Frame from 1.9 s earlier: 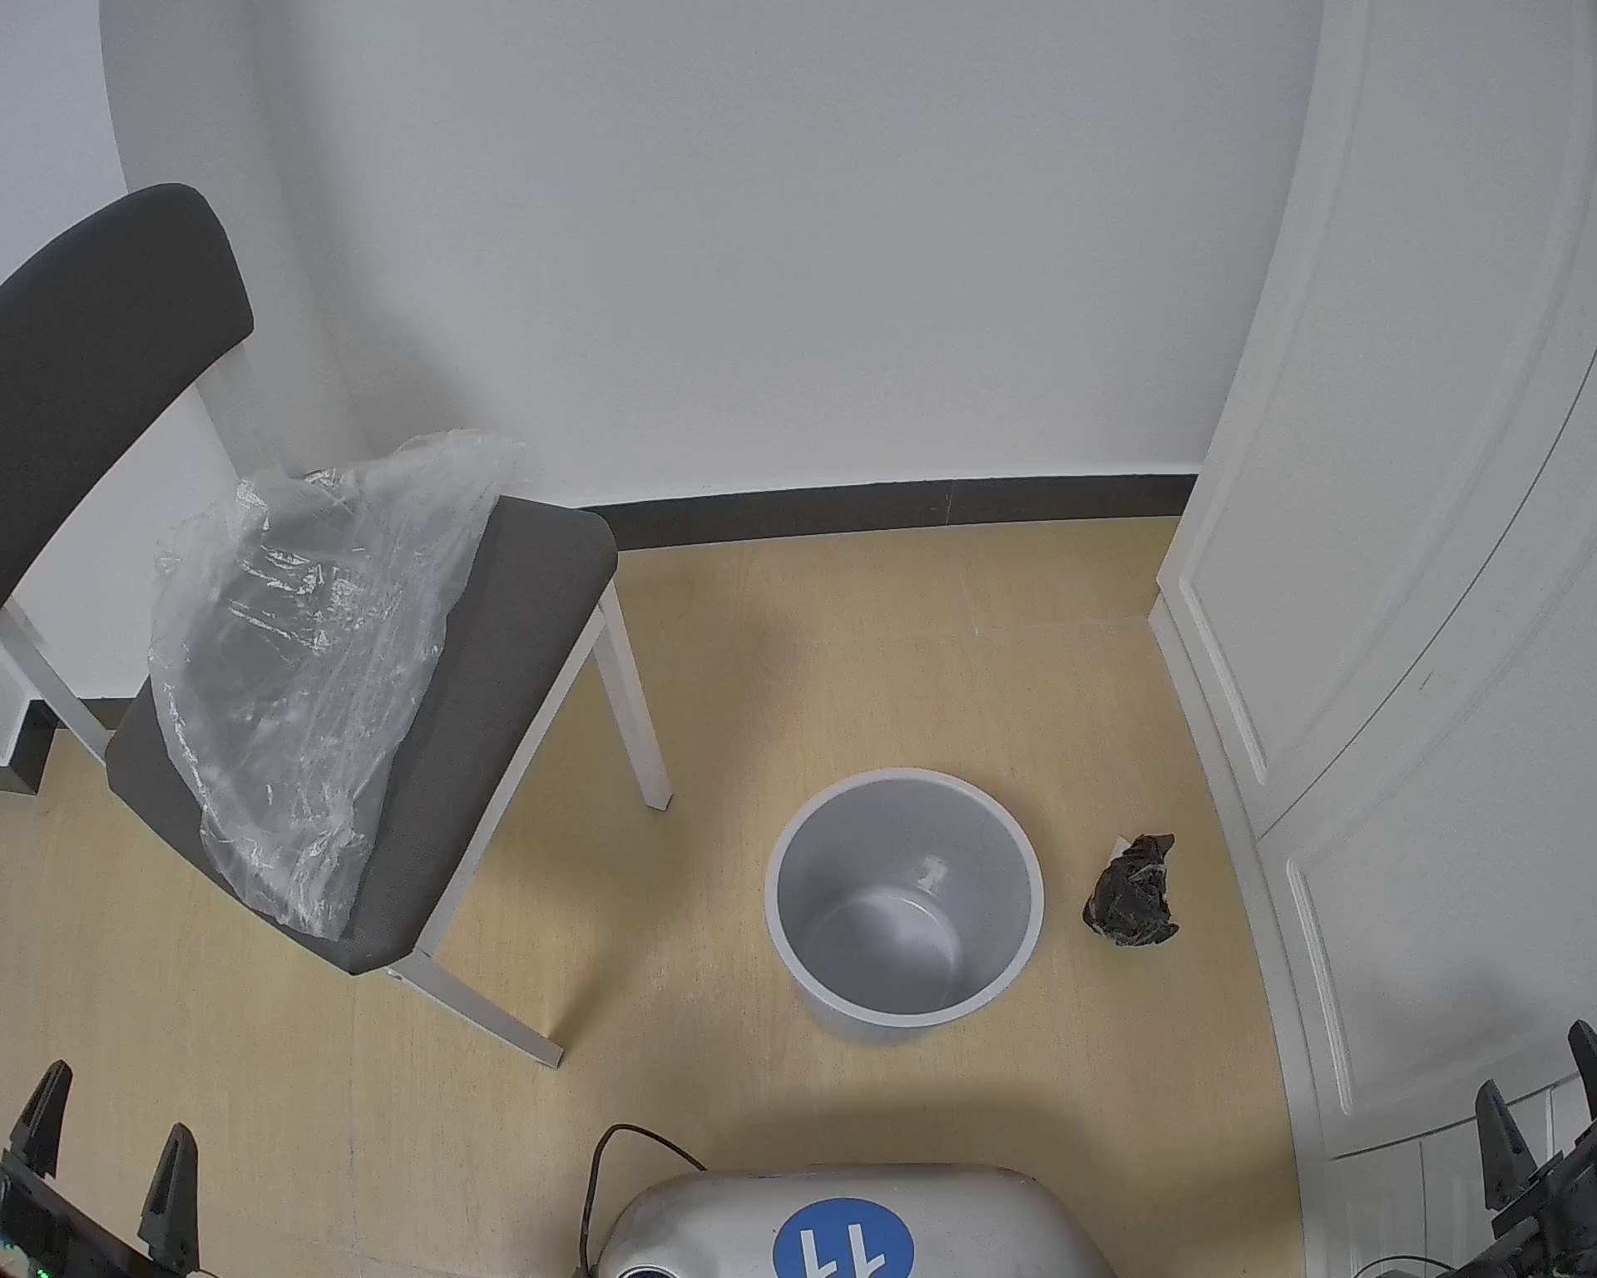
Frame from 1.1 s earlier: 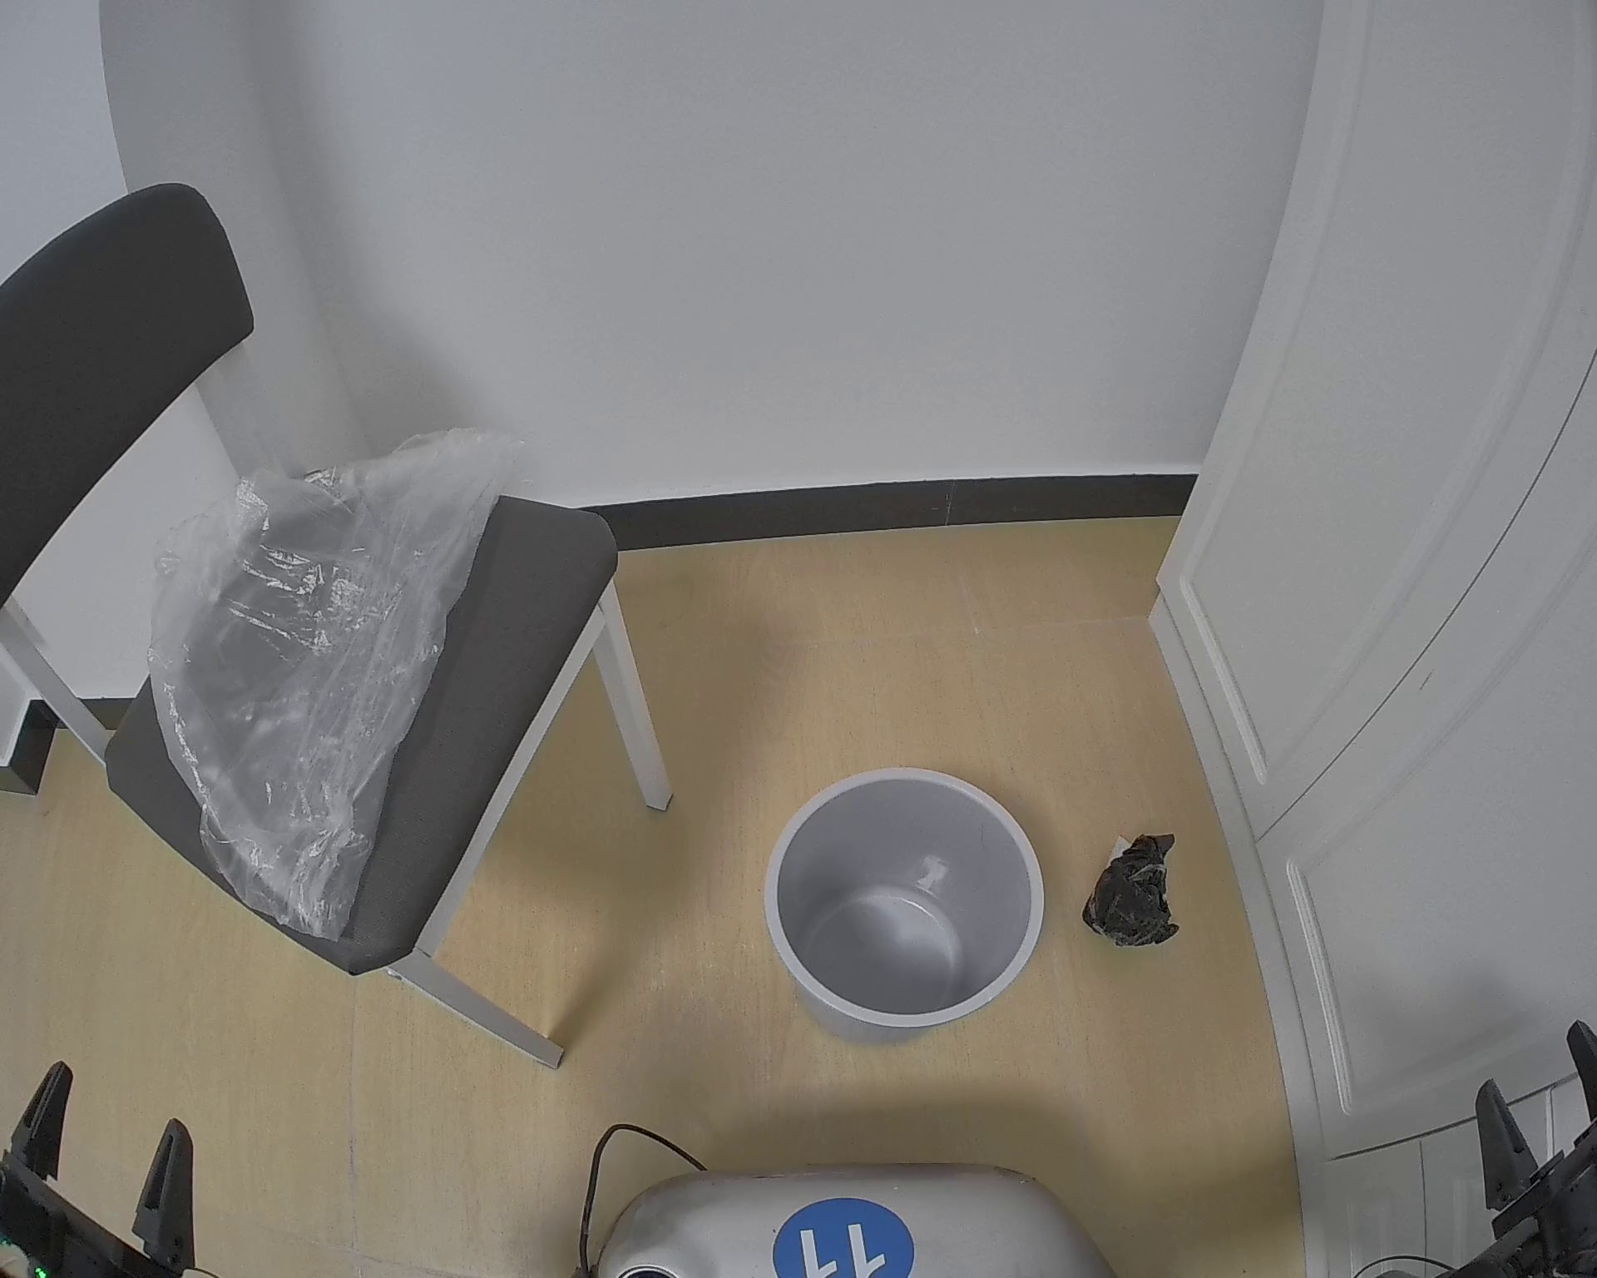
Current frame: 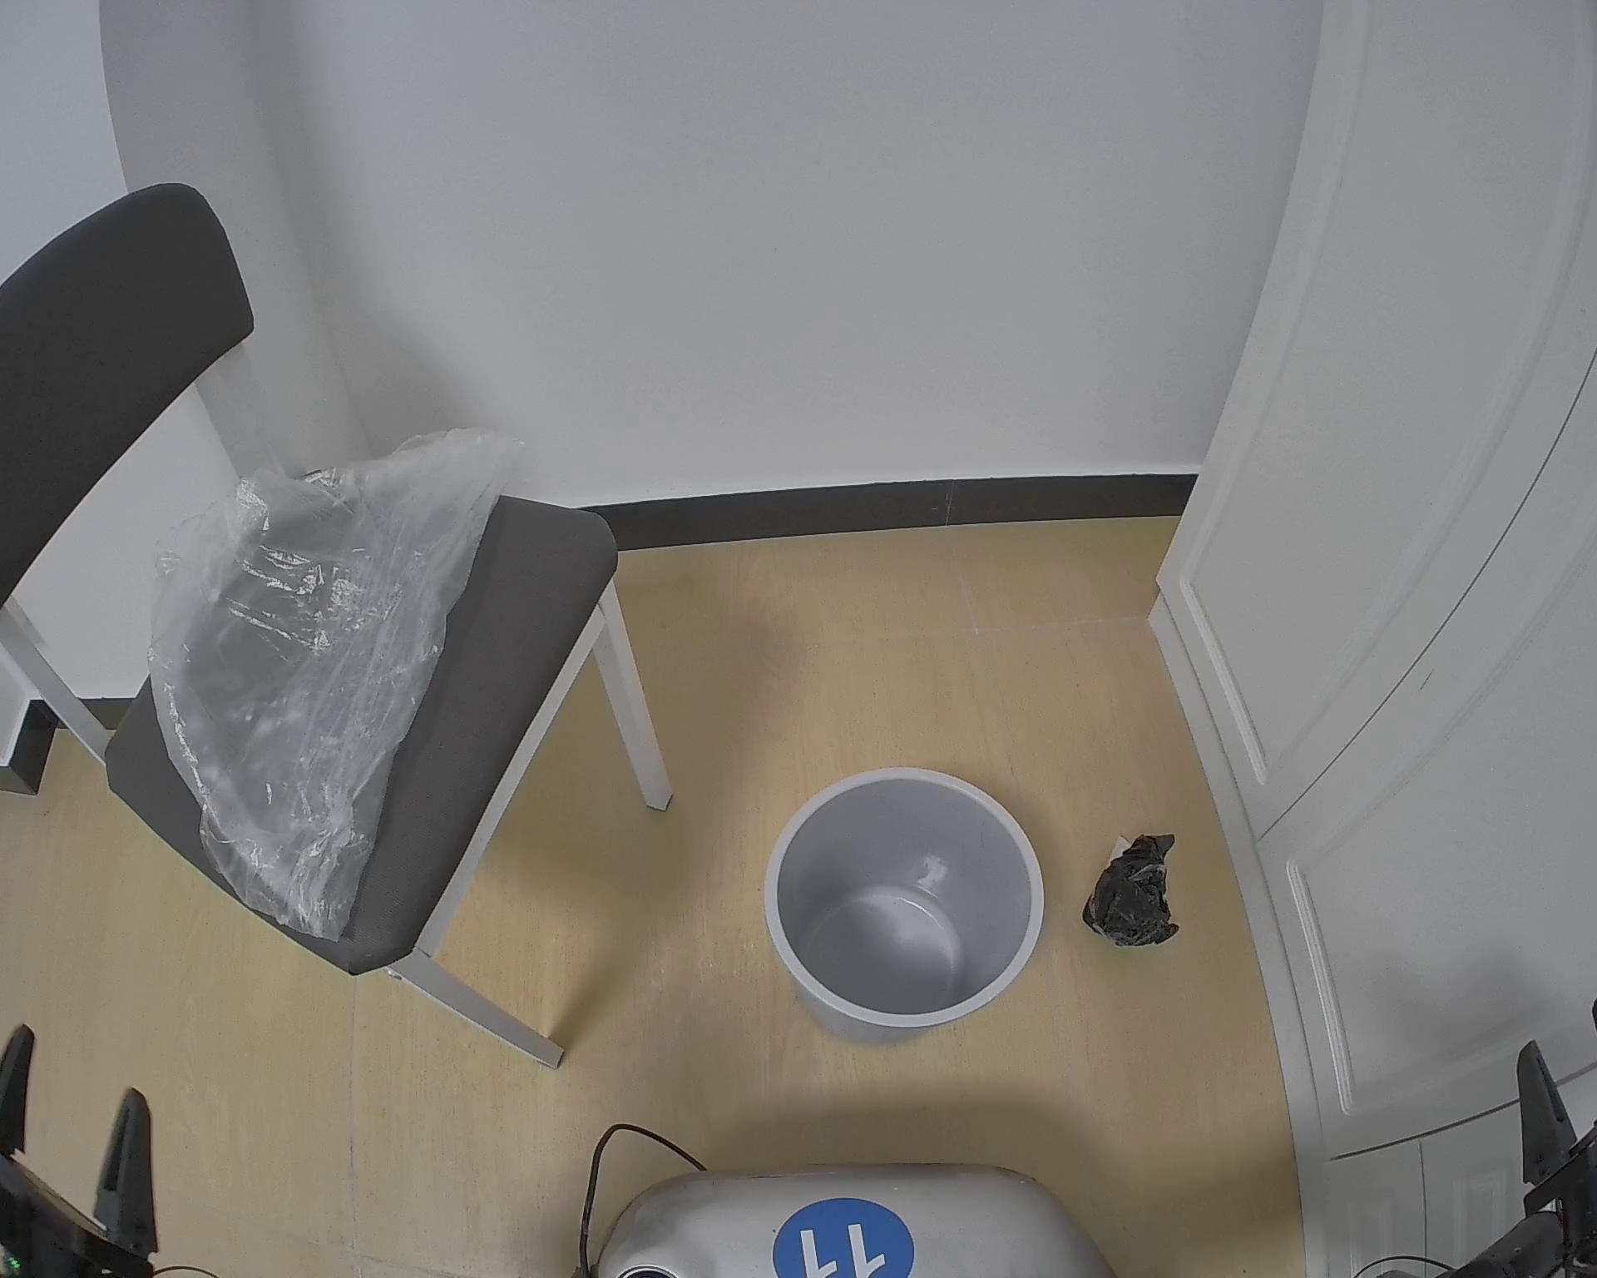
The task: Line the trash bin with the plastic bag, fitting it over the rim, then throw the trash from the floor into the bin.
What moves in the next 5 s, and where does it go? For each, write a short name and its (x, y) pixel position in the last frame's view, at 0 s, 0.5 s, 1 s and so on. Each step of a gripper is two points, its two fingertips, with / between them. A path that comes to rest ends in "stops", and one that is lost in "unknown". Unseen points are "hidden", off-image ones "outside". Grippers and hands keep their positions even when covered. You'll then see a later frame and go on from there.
robot's left gripper: (36, 1037)/(142, 1096) (27, 995)/(134, 1071) (58, 889)/(180, 956) (150, 797)/(283, 864) (216, 797)/(346, 871) (233, 787)/(355, 865) (219, 797)/(340, 876) (154, 767)/(268, 858) (155, 782)/(258, 888) (159, 781)/(260, 886) (187, 783)/(291, 874)
robot's right gripper: (1530, 1047)/outside (1553, 997)/outside (1553, 738)/outside (1460, 737)/(1542, 742) (1389, 769)/(1480, 765) (1384, 780)/(1475, 775) (1383, 784)/(1474, 779) (1382, 789)/(1474, 782) (1372, 797)/(1461, 788) stops

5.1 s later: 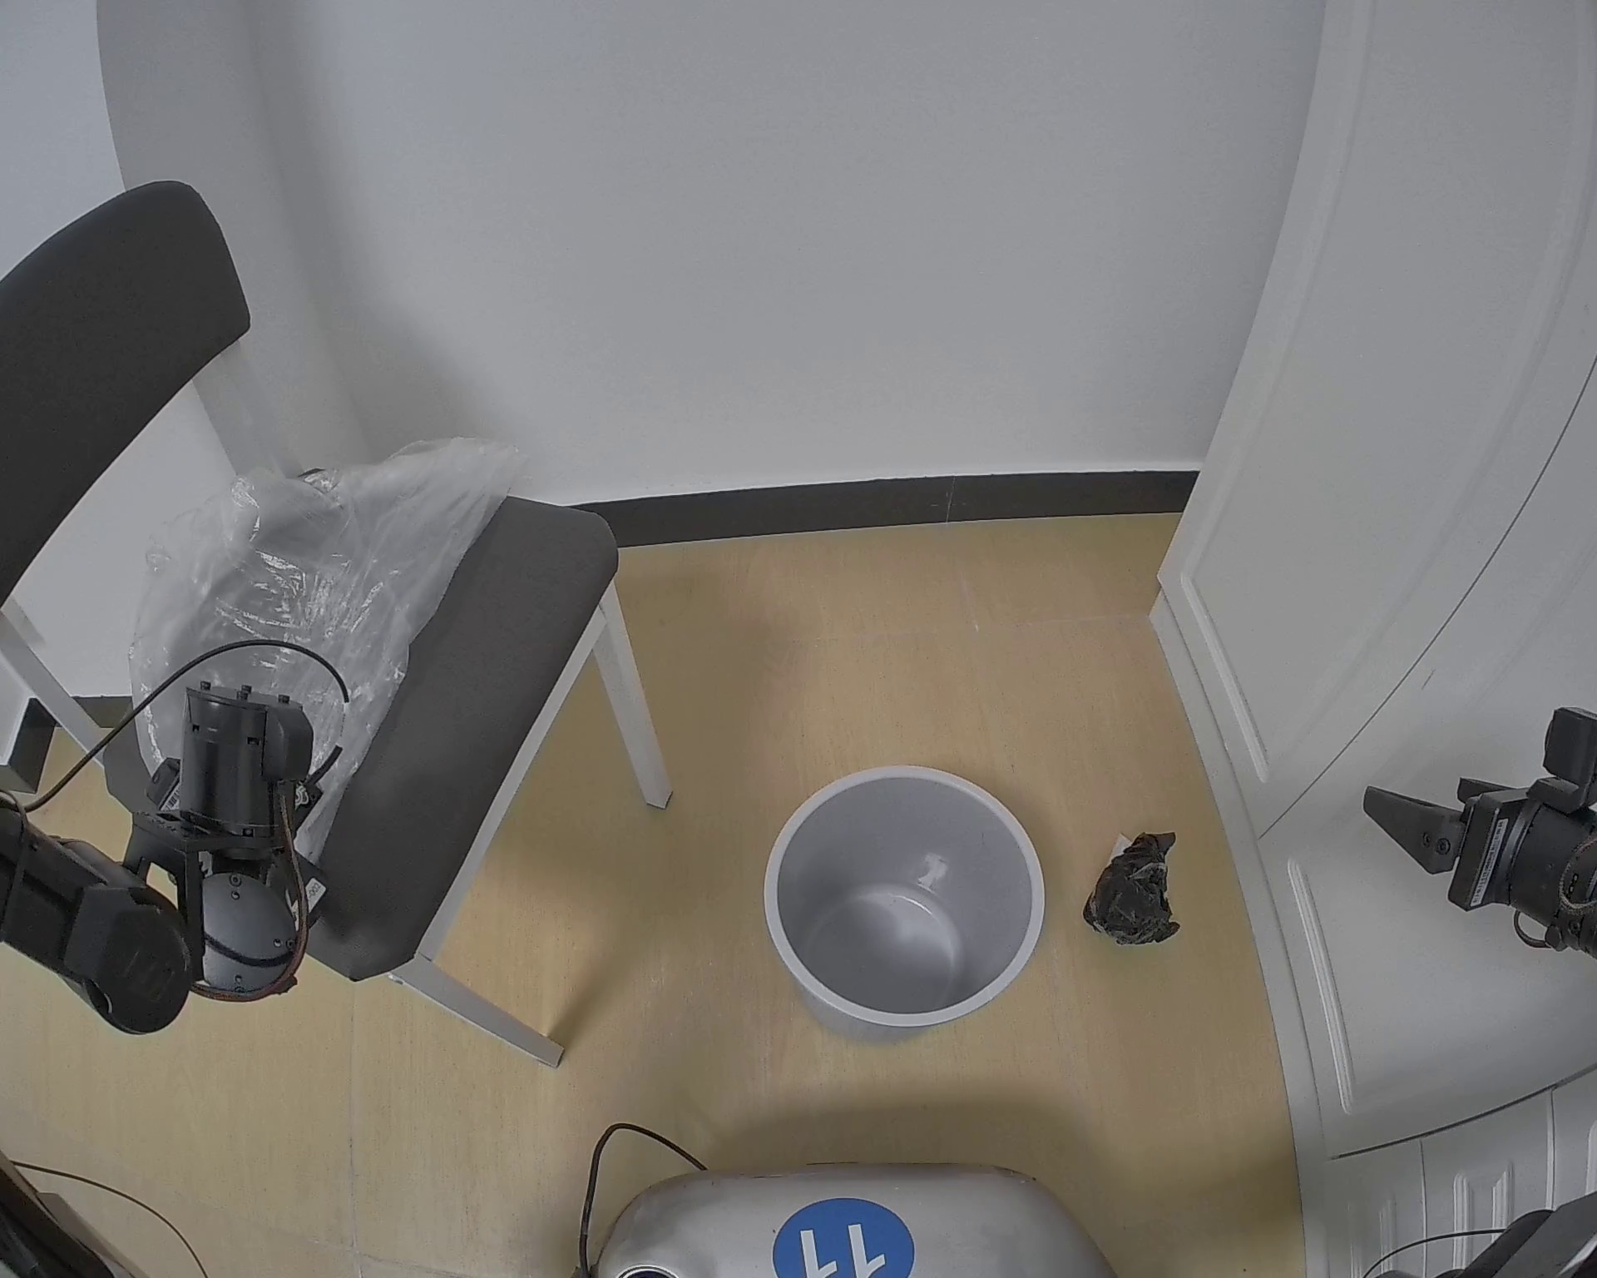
clear plastic bag: (297, 647) (289, 631) (307, 631) (390, 636) (464, 646) (501, 678) (584, 754) (659, 837) (711, 906) (692, 950) (658, 963)
robot's left gripper: (186, 781)/(290, 873) (229, 803)/(235, 808) (243, 742)/(250, 747) (327, 679)/(337, 682) (454, 647)/(464, 649) (446, 653)/(457, 655) (466, 719)/(477, 725) (466, 777)/(477, 786) (485, 824)/(495, 835) (498, 832)/(509, 842) (496, 837)/(507, 848)
robot's right gripper: (1372, 797)/(1461, 788) (1370, 798)/(1460, 790) (1349, 766)/(1438, 760) (1271, 805)/(1370, 793) (1173, 823)/(1285, 799) (1075, 823)/(1190, 815) (1017, 820)/(1133, 813) (1015, 809)/(1131, 804) (1125, 793)/(1237, 775) (1087, 818)/(1199, 798) (965, 912)/(1081, 887)

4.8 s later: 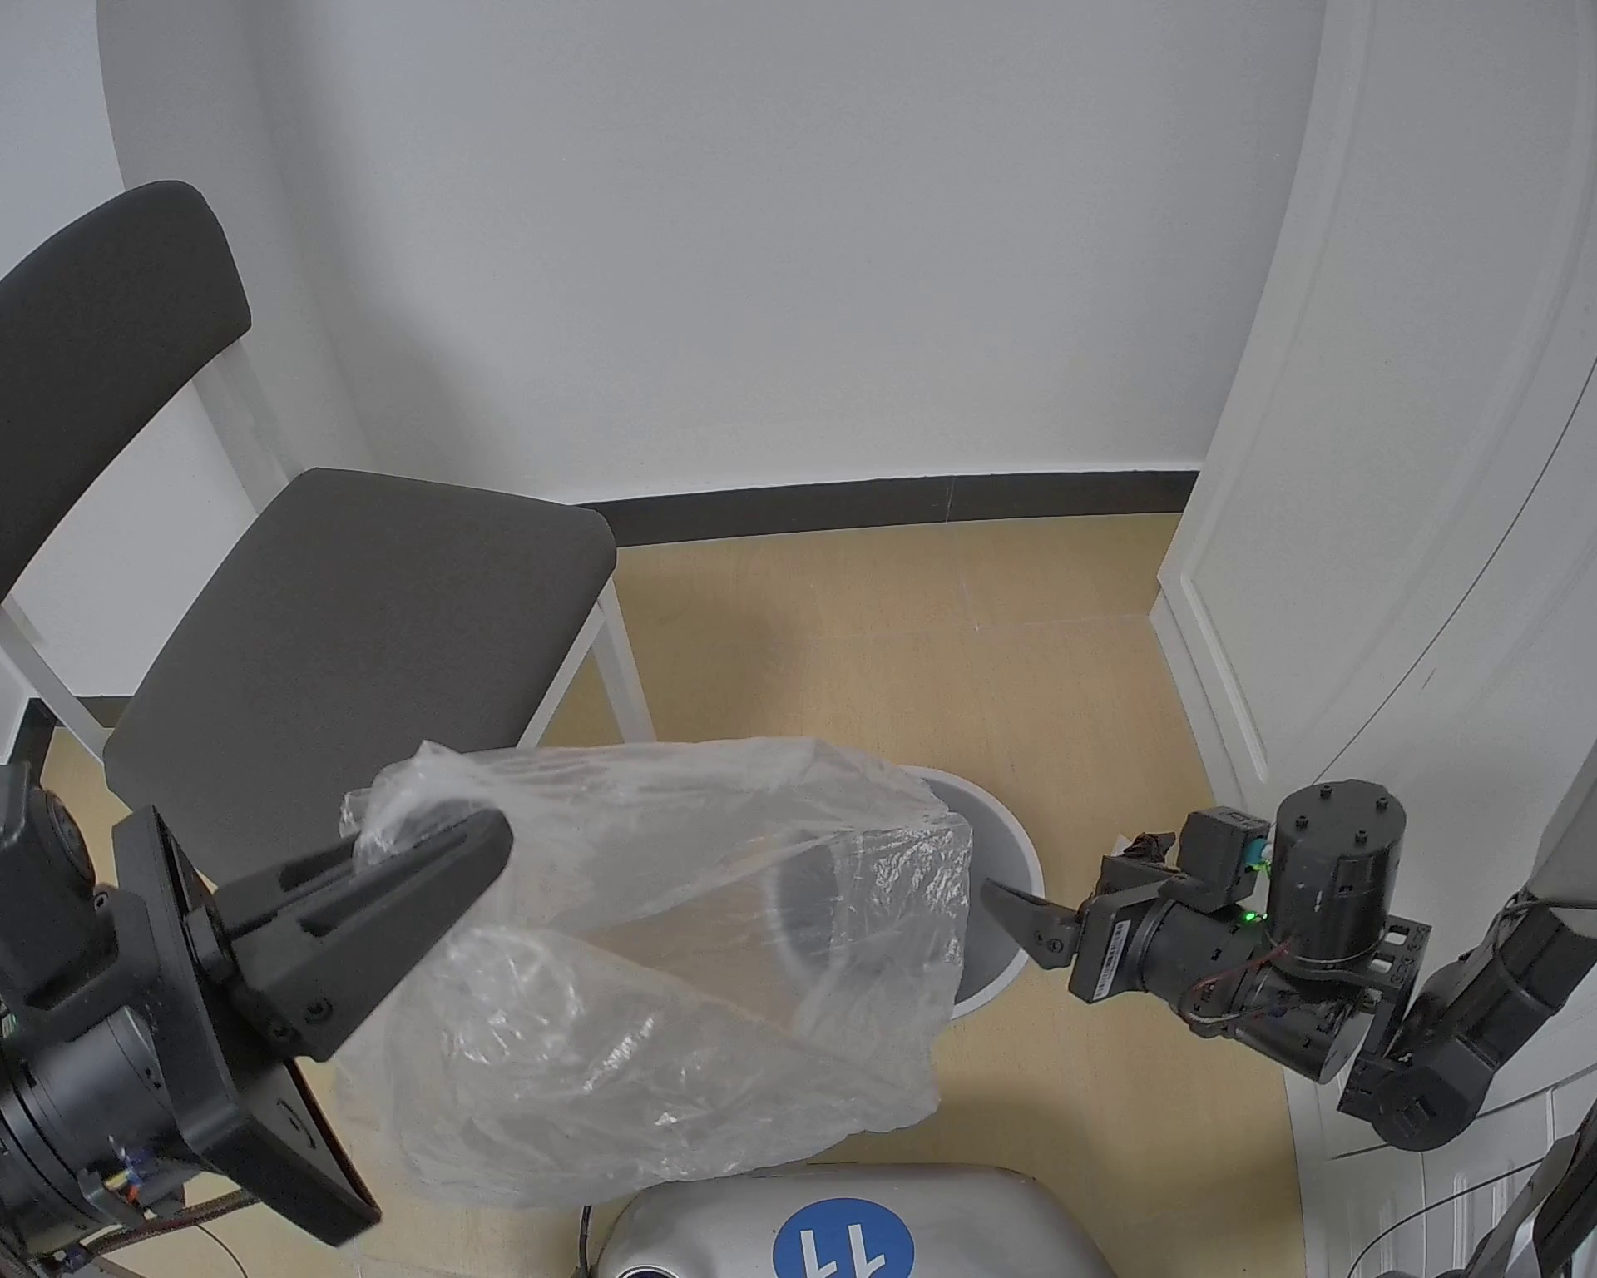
clear plastic bag: (656, 963) (661, 963) (694, 966) (699, 956) (756, 906) (943, 946) (940, 895) (929, 849) (893, 828) (890, 813) (889, 808)
robot's left gripper: (497, 829)/(508, 840) (495, 846)/(505, 858) (495, 862)/(505, 875) (496, 866)/(507, 878) (518, 852)/(529, 863) (669, 865)/(680, 870) (628, 804)/(638, 806) (552, 727)/(561, 728) (511, 694)/(521, 695) (483, 684)/(492, 685) (470, 685)/(479, 685)
robot's right gripper: (991, 887)/(1106, 865) (952, 905)/(1065, 886) (957, 899)/(1057, 884) (1019, 865)/(1024, 865) (1114, 812)/(1119, 811) (1220, 802)/(1225, 801) (1287, 777)/(1292, 775) (1308, 809)/(1314, 807) (1329, 817)/(1335, 814) (1347, 822)/(1352, 818) (1364, 821)/(1370, 818)

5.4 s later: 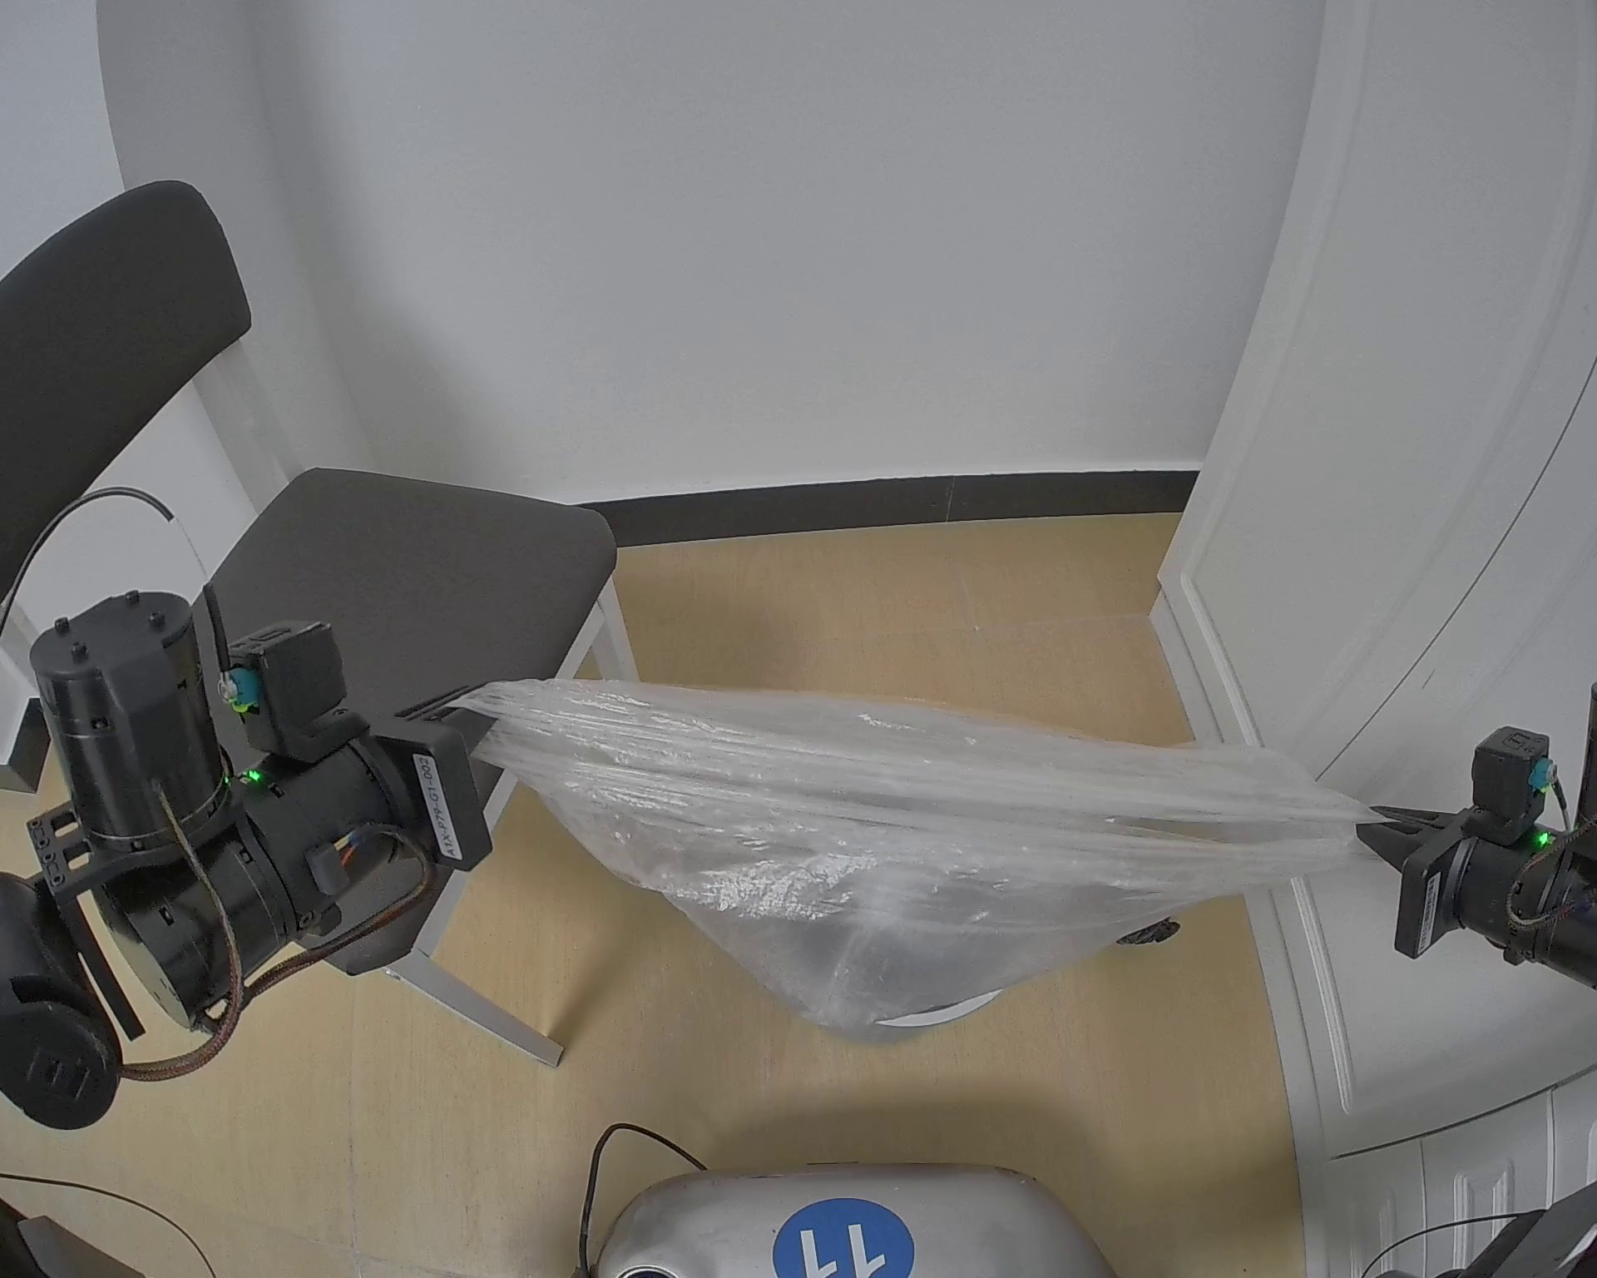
clear plastic bag: (893, 834) (964, 840) (993, 854) (970, 901) (957, 912) (954, 892) (961, 889) (941, 903) (929, 919) (920, 923) (916, 921)
robot's left gripper: (485, 701)/(494, 702) (633, 644)/(642, 646) (809, 748)/(818, 751) (822, 788)/(831, 791) (812, 757)/(821, 758) (801, 714)/(809, 714) (820, 740)/(827, 739) (791, 751)/(797, 751) (753, 827)/(759, 828) (671, 871)/(678, 873) (633, 880)/(639, 881)
robot's right gripper: (1365, 821)/(1370, 818) (1308, 774)/(1313, 770) (1168, 749)/(1173, 746) (1109, 810)/(1114, 807) (1077, 798)/(1082, 795) (1103, 784)/(1108, 782) (1120, 750)/(1125, 748) (1076, 794)/(1081, 792) (1088, 817)/(1093, 815) (1140, 841)/(1145, 839) (1187, 866)/(1192, 863)

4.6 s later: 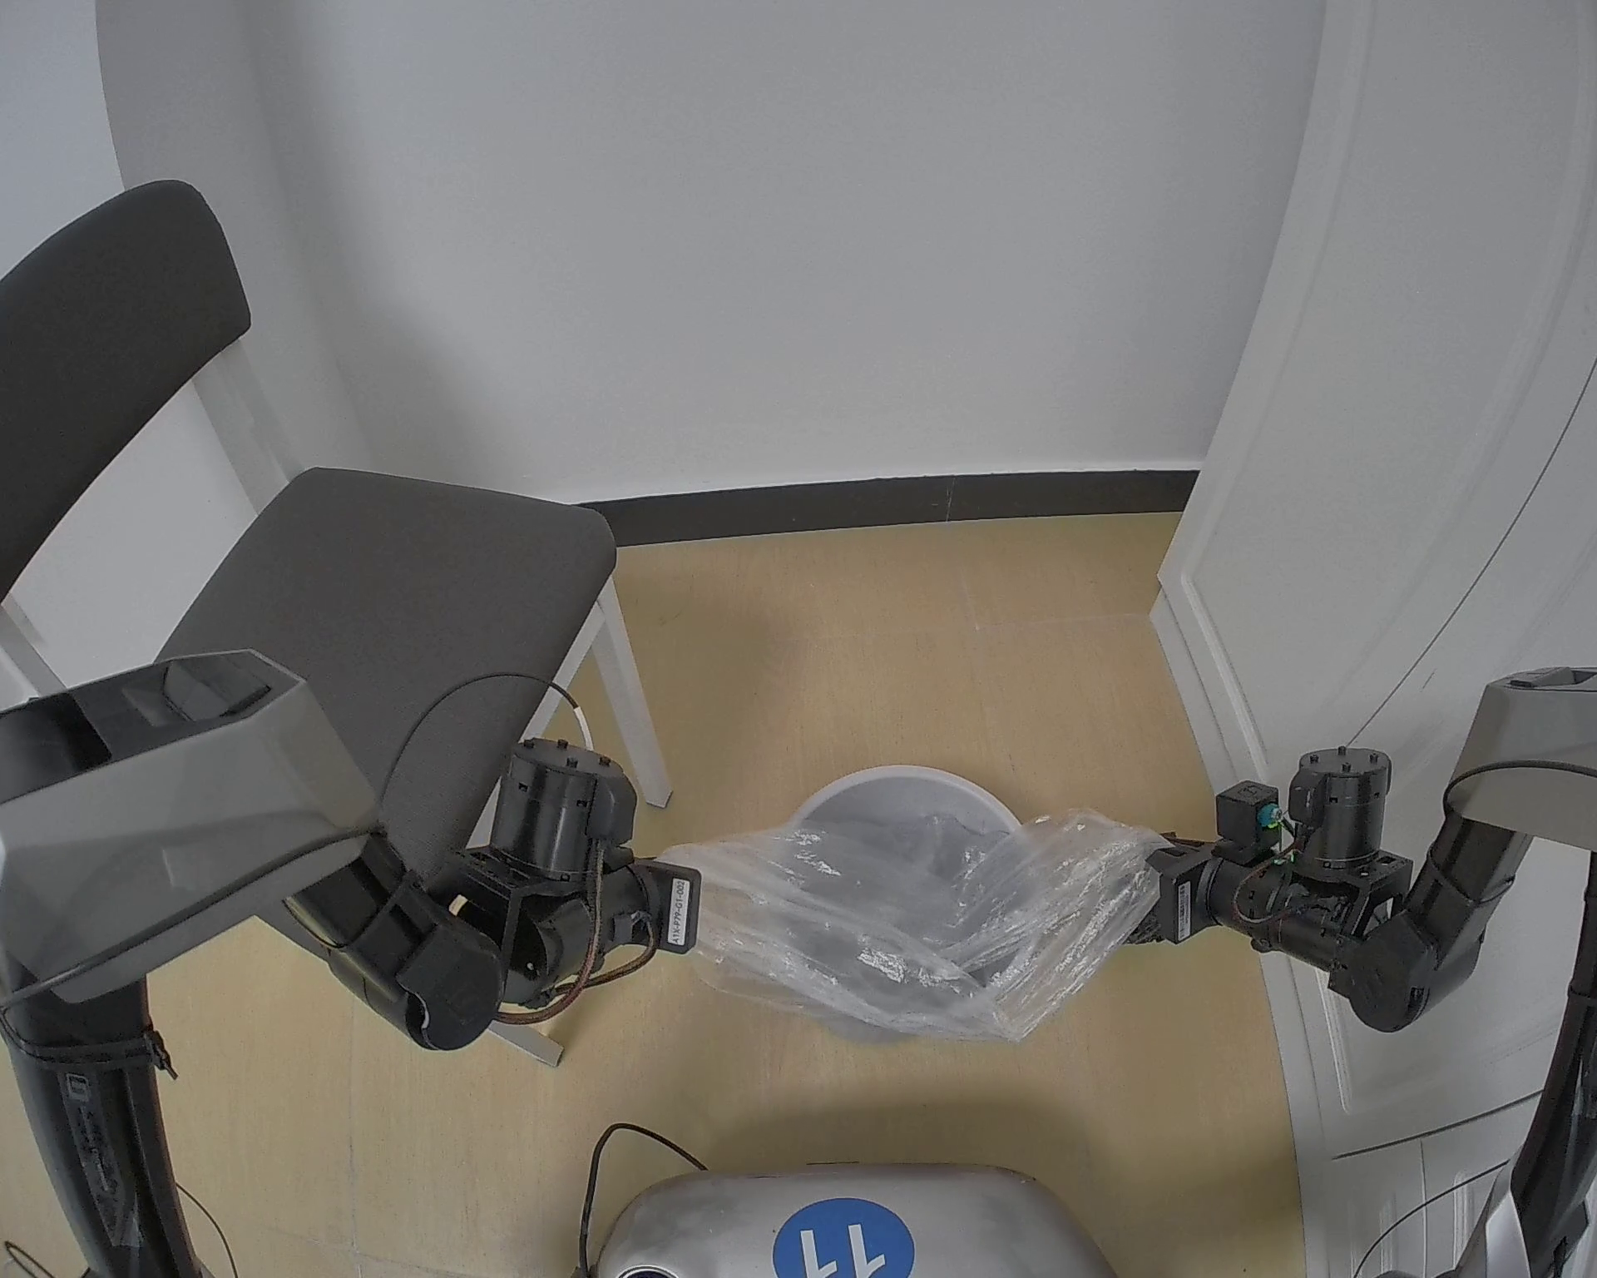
clear plastic bag: (918, 924) (915, 921) (912, 918) (915, 924) (917, 949) (914, 960) stops
robot's left gripper: (660, 873)/(667, 874) (627, 879)/(633, 880) (624, 937)/(631, 939) (612, 926)/(619, 928) (621, 965)/(627, 967) (638, 969)/(644, 971) (639, 954)/(645, 955) (623, 942)/(629, 944) (637, 934)/(643, 936) (638, 932)/(644, 934) (653, 926)/(659, 928)
robot's right gripper: (1148, 850)/(1153, 848) (1199, 857)/(1204, 854) (1209, 873)/(1214, 870) (1230, 911)/(1235, 908) (1212, 938)/(1216, 934) (1169, 953)/(1174, 949) (1141, 969)/(1145, 966) (1142, 988)/(1146, 985) (1102, 999)/(1166, 946) (1139, 999)/(1182, 938) (1103, 915)/(1182, 846)

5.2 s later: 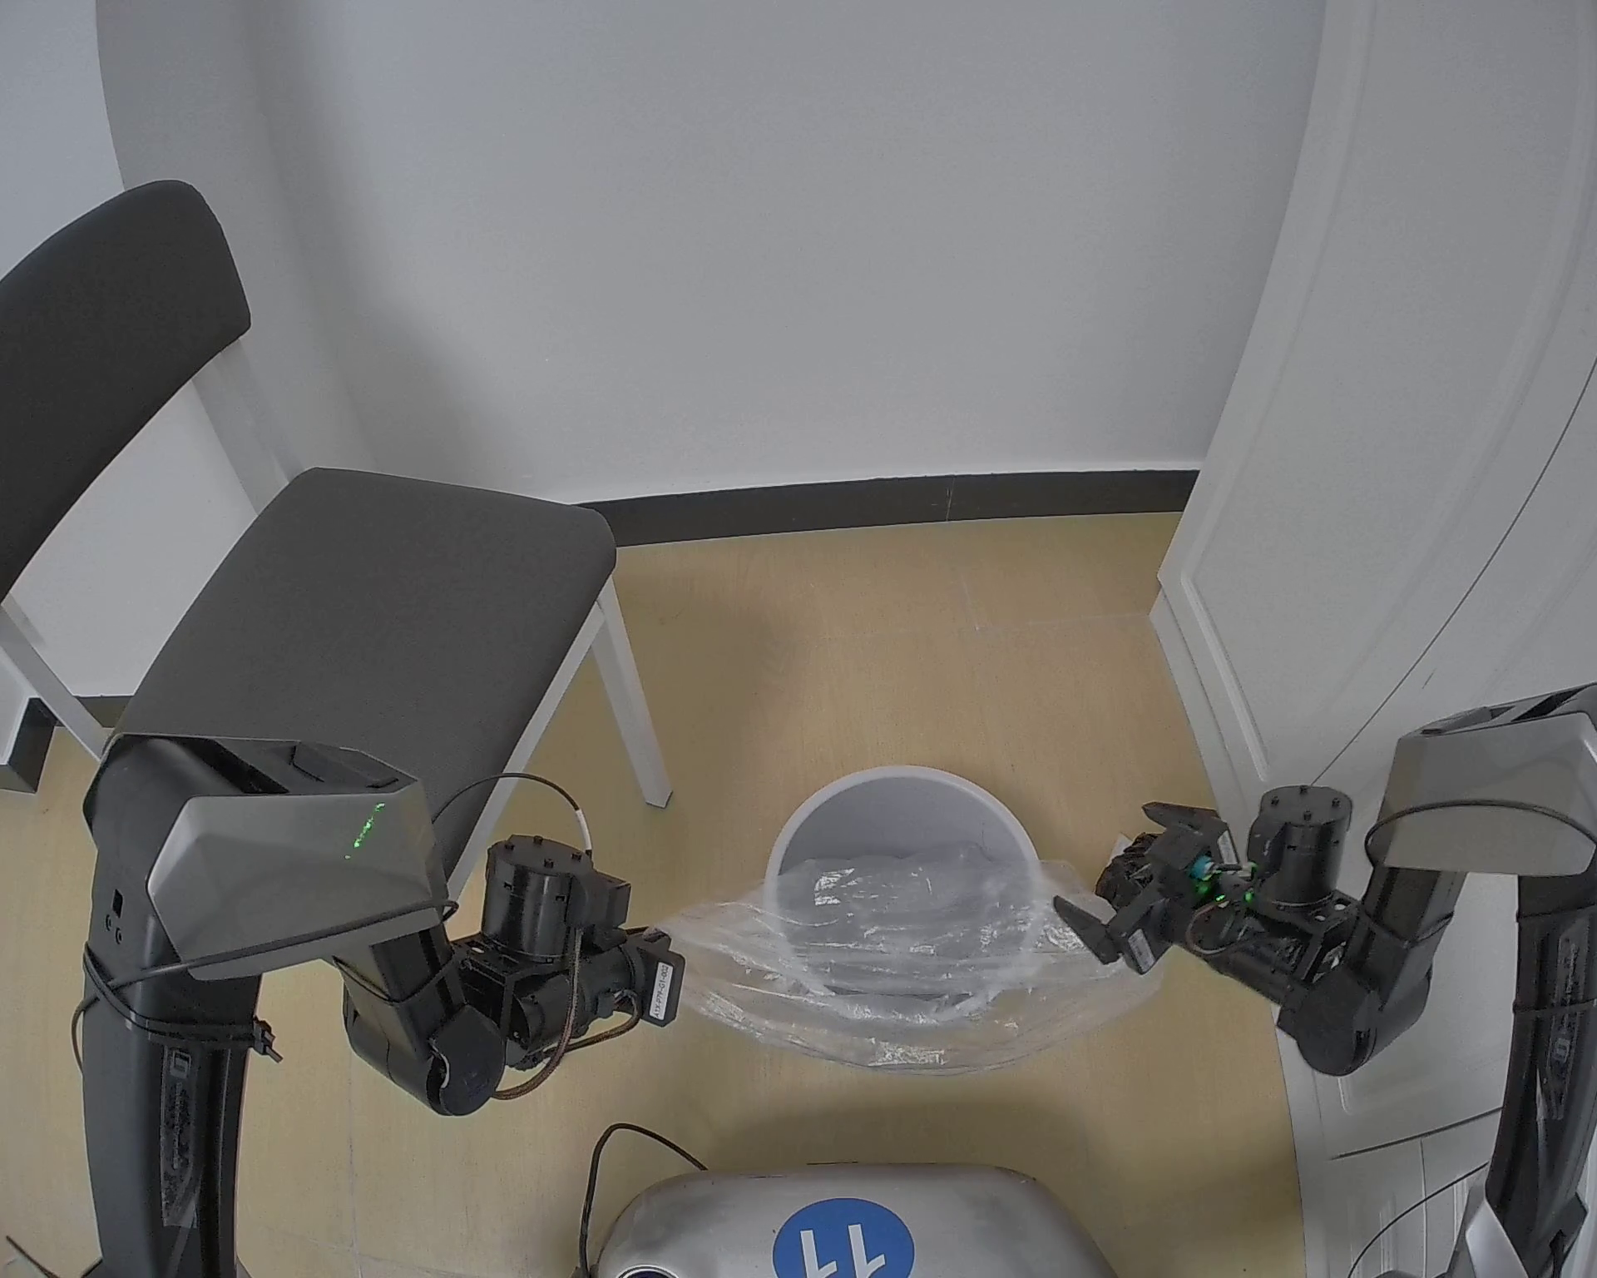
clear plastic bag: (908, 961) (906, 961) (903, 958) (907, 945) (904, 947) (887, 957) (883, 958) (883, 935) (888, 897) (894, 875) (890, 876)
robot's left gripper: (657, 940)/(663, 942) (612, 932)/(717, 972) (610, 936)/(717, 977) (610, 938)/(716, 980) (614, 927)/(721, 971) (614, 933)/(720, 979) (614, 936)/(719, 982) (617, 889)/(726, 931) (620, 873)/(730, 914) (623, 869)/(732, 909) (627, 863)/(737, 903)
robot's right gripper: (1064, 902)/(1148, 814) (962, 999)/(1032, 894) (949, 987)/(1021, 886) (981, 924)/(985, 919) (968, 966)/(972, 960) (925, 1005)/(1002, 903) (964, 937)/(969, 931) (965, 846)/(970, 842) (988, 719)/(993, 716) (978, 679)/(984, 677) (941, 701)/(1031, 675)

